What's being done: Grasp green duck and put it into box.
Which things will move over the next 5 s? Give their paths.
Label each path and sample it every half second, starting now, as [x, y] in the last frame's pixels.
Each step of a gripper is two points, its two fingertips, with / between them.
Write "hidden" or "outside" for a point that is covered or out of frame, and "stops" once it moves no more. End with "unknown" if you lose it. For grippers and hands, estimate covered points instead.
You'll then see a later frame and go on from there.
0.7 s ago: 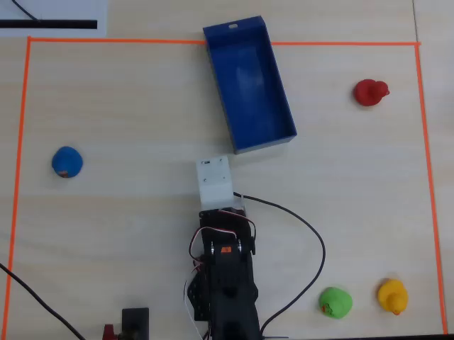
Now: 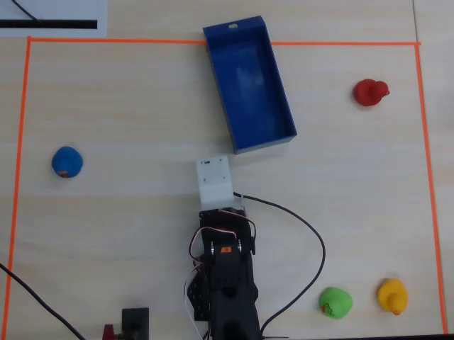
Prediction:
gripper: [221, 212]/[221, 212] [224, 212]/[224, 212] [223, 212]/[223, 212] [223, 212]/[220, 212] [230, 182]/[230, 182] [435, 180]/[423, 152] outside/[384, 300] outside/[345, 296] outside/[333, 295] [334, 338]/[331, 315] [341, 327]/[340, 320]

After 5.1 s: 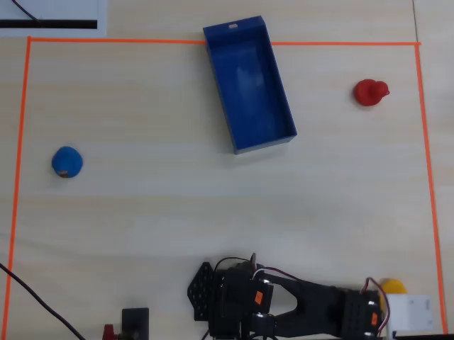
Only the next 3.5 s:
green duck: hidden [340, 178] [290, 133] [254, 107] [242, 111] stops
gripper: [357, 313]/[357, 307] [333, 162]/[330, 157] [275, 109]/[270, 106] [257, 96]/[246, 93] [277, 77]/[245, 64] [210, 162]/[210, 162] [217, 213]/[217, 213] [219, 213]/[212, 214]

